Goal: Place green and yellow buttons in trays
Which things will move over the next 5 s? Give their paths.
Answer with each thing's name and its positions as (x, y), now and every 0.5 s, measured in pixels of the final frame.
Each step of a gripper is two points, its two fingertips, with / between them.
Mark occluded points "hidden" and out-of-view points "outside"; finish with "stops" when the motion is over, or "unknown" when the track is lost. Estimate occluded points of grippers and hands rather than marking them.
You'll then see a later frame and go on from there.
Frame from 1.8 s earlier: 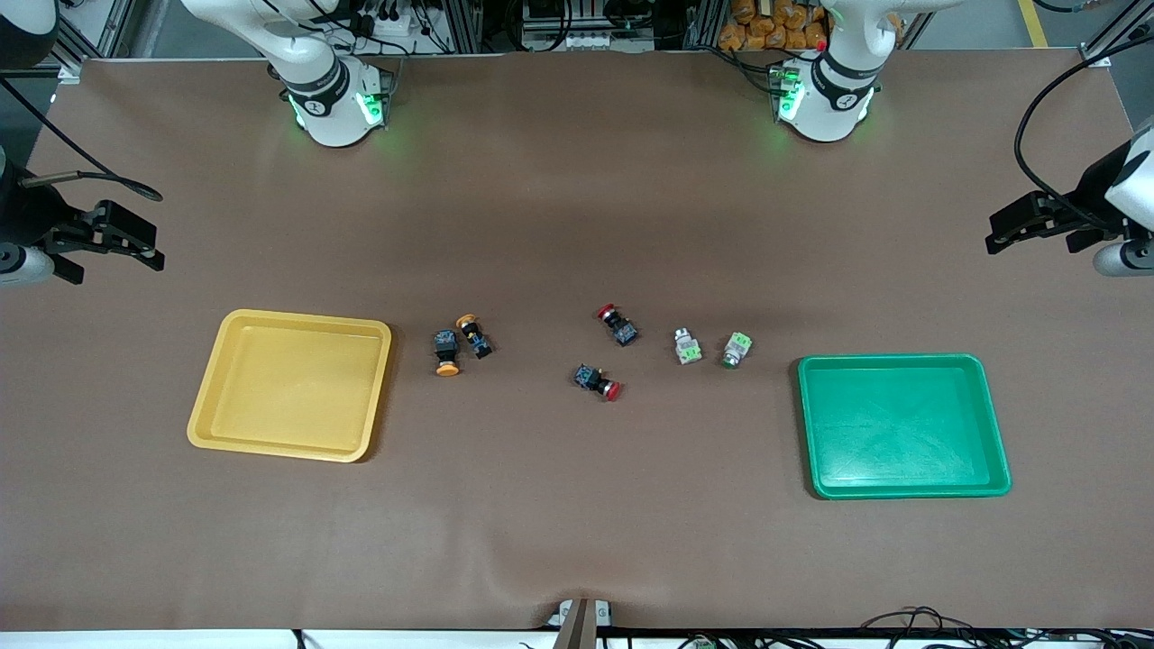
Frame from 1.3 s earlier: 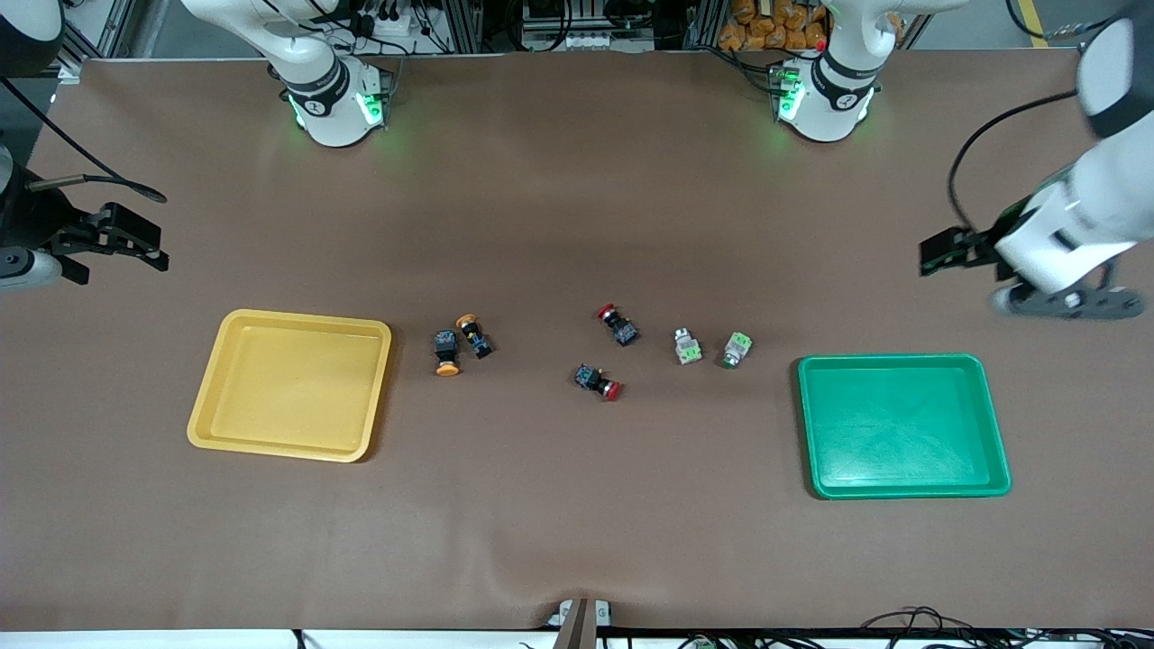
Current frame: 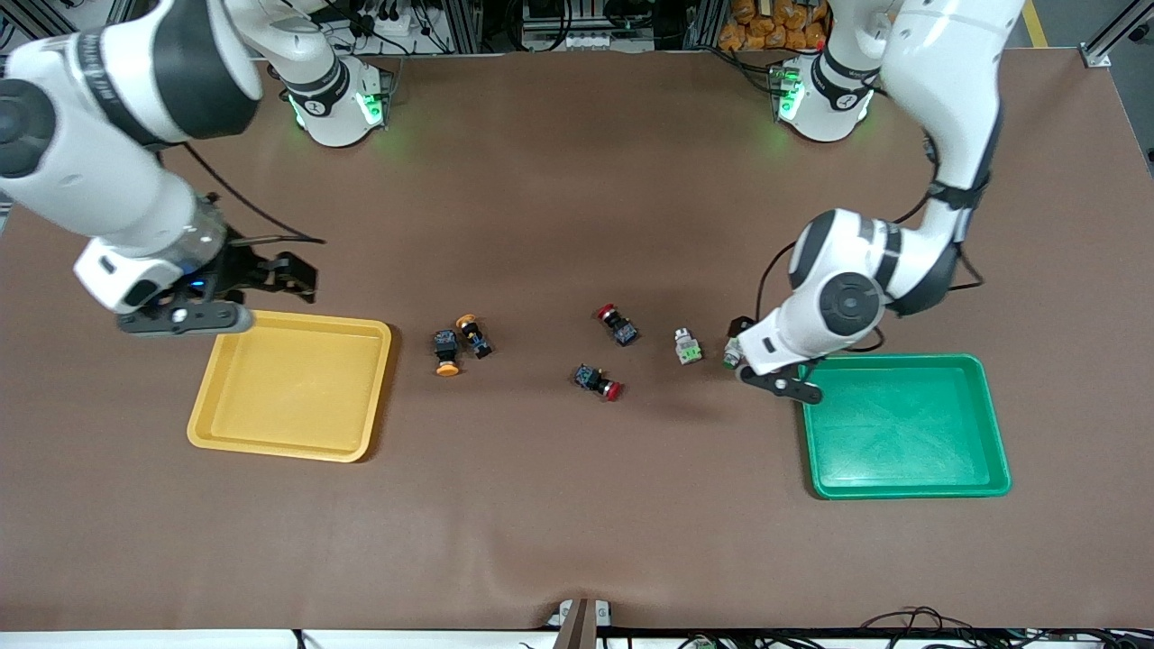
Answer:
green and white button: (736, 350) hidden hidden hidden hidden (874, 391) (879, 415) (865, 418) stops
robot's left gripper: (742, 340)/(790, 355) (716, 336)/(760, 353) (722, 341)/(752, 352) (737, 344)/(757, 351) (806, 358)/(830, 362) (888, 382)/(910, 388) (854, 409)/(875, 416) (853, 411)/(873, 419) (843, 407)/(885, 423) (834, 406)/(881, 426) (786, 394)/(837, 405)
robot's right gripper: (245, 301)/(310, 297) (332, 311)/(393, 308) (371, 341)/(426, 338) (393, 363)/(445, 359) (404, 379)/(453, 376) (410, 381)/(458, 378) (423, 361)/(469, 358) (416, 354)/(462, 350) (417, 354)/(462, 350) (433, 354)/(452, 353) (430, 351)/(449, 350)

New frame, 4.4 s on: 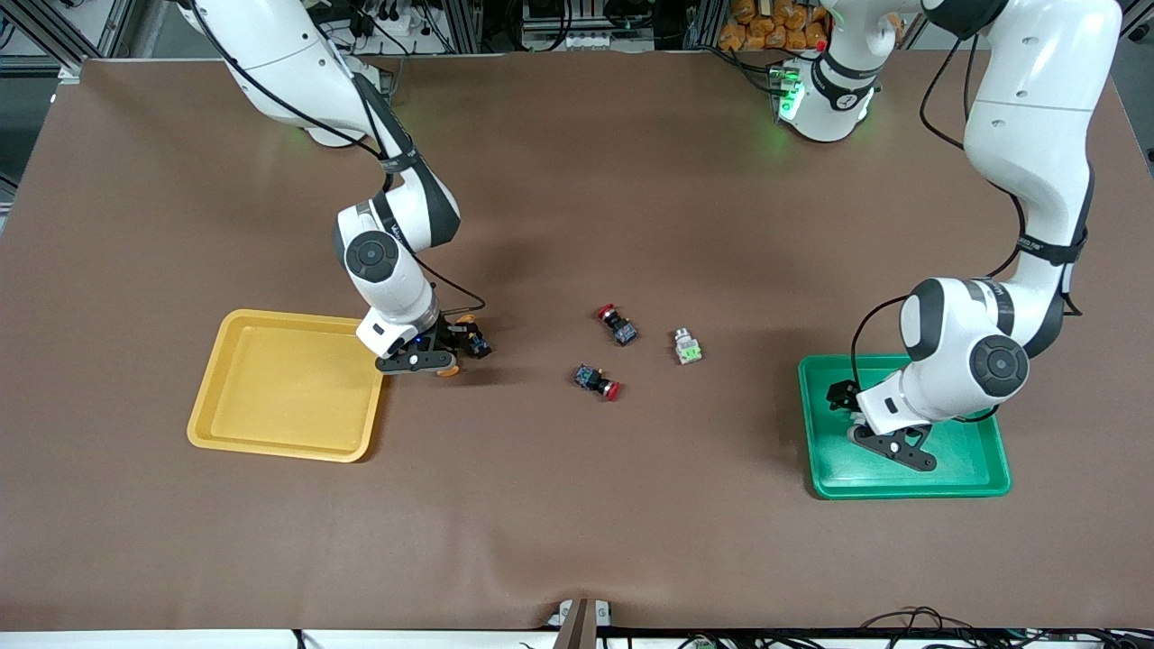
yellow button with wide cap: (445, 353) (429, 351) (413, 348) (364, 353) (302, 365) (306, 379) stops
green and white button: (687, 346) (687, 346) (687, 346) (687, 346) (687, 346) (687, 346) hidden hidden hidden (726, 348) (792, 353)
robot's left gripper: (835, 407)/(882, 427) (806, 398)/(856, 412) (748, 378)/(800, 383) (720, 368)/(771, 369) (675, 361)/(724, 362) (663, 362)/(708, 361) (660, 359)/(704, 356) (662, 354)/(698, 351) (676, 353)/(696, 351) (719, 357)/(741, 355) (791, 372)/(815, 373)
robot's right gripper: (432, 354)/(453, 353) (432, 354)/(452, 352) (410, 339)/(430, 338) (352, 357)/(373, 354) (280, 365)/(301, 360) (295, 386)/(315, 381) (290, 390)/(318, 381) (283, 387)/(327, 372) (314, 373)/(359, 361) (413, 345)/(459, 340) (445, 335)/(491, 333)

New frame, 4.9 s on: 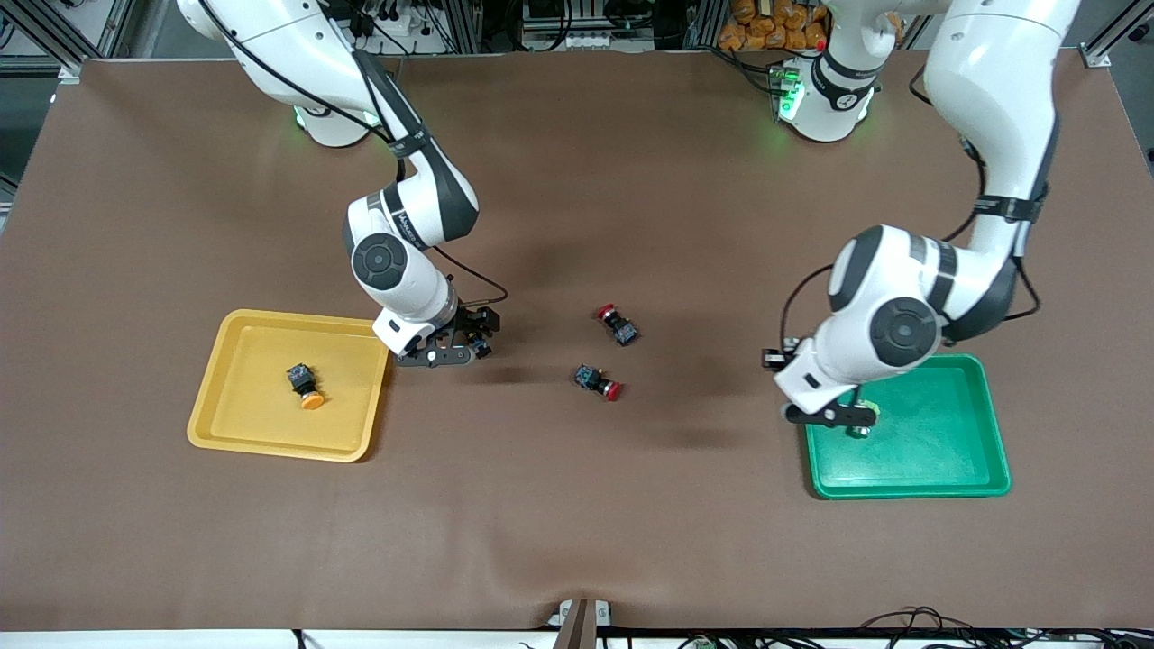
yellow button with small cap: (474, 335) (474, 335) (474, 335) (474, 335) (474, 335) (474, 335) (460, 328) (425, 325) (311, 345) (318, 352) (328, 363)
green and white button: (792, 353) hidden hidden (952, 398) (939, 415) (929, 418) (929, 418) hidden (929, 418) stops
robot's left gripper: (779, 368)/(803, 370) (831, 381)/(855, 385) (891, 389)/(915, 395) (936, 401)/(959, 408) (926, 419)/(947, 427) (909, 419)/(956, 437) (895, 432)/(948, 450) (853, 397)/(916, 405) (856, 345)/(926, 346) stops
robot's right gripper: (442, 335)/(488, 332) (464, 333)/(509, 330) (455, 340)/(500, 336) (456, 348)/(499, 344) (474, 351)/(490, 349) (474, 351)/(490, 349) (454, 336)/(471, 335) (413, 339)/(431, 337) (311, 358)/(328, 353) (319, 366)/(336, 362) (329, 377)/(345, 373)

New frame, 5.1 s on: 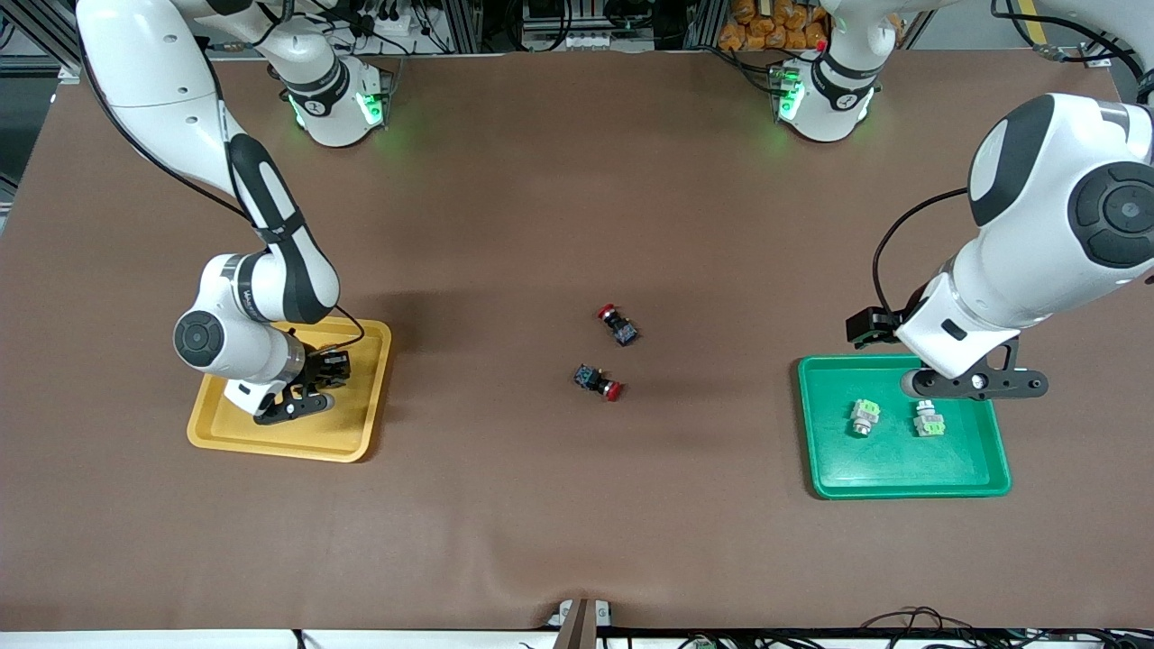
robot's left gripper: (859, 343)/(929, 343) (871, 344)/(942, 343) (947, 291)/(1023, 291) (1030, 263)/(1112, 264) (1037, 225)/(1122, 226) (1034, 229)/(1119, 231) (1025, 231)/(1109, 233) stops
robot's right gripper: (329, 377)/(345, 373) (323, 380)/(358, 371) (313, 373)/(356, 361) (260, 351)/(310, 337) (211, 335)/(270, 320) (122, 325)/(186, 305) (94, 322)/(159, 299) (134, 315)/(198, 295) (111, 276)/(180, 257) (94, 244)/(166, 227) (103, 256)/(174, 240)

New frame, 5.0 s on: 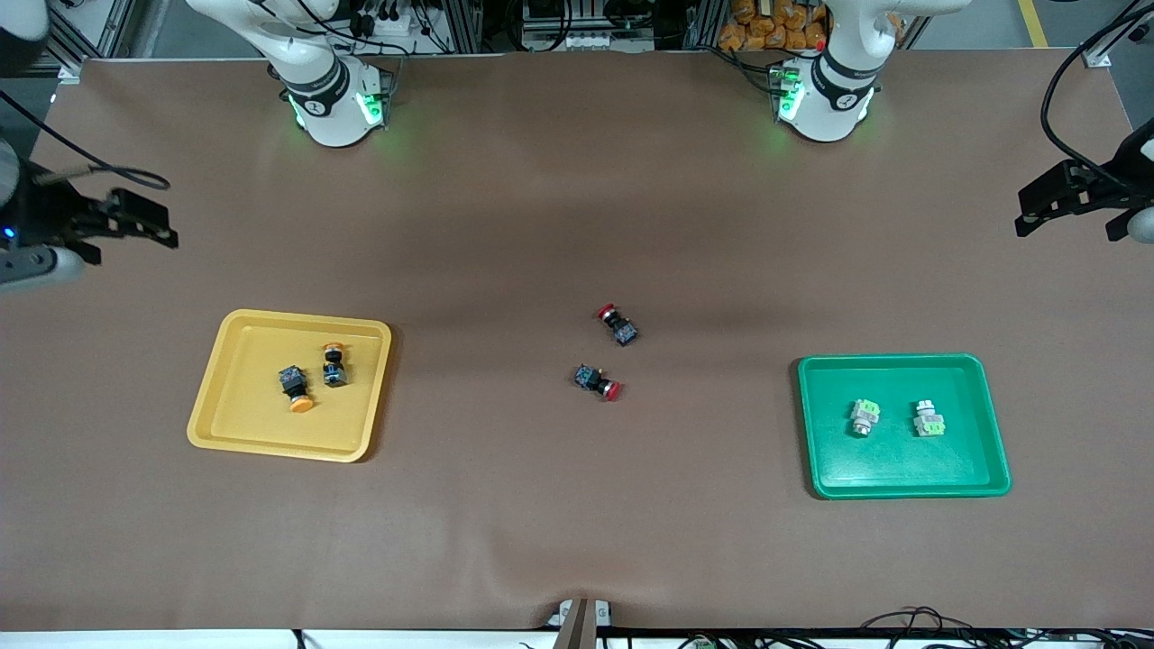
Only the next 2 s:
robot's right gripper: (103, 255)/(174, 240) (110, 270)/(178, 257) (104, 278)/(170, 267) (88, 250)/(157, 238) (72, 242)/(143, 230)

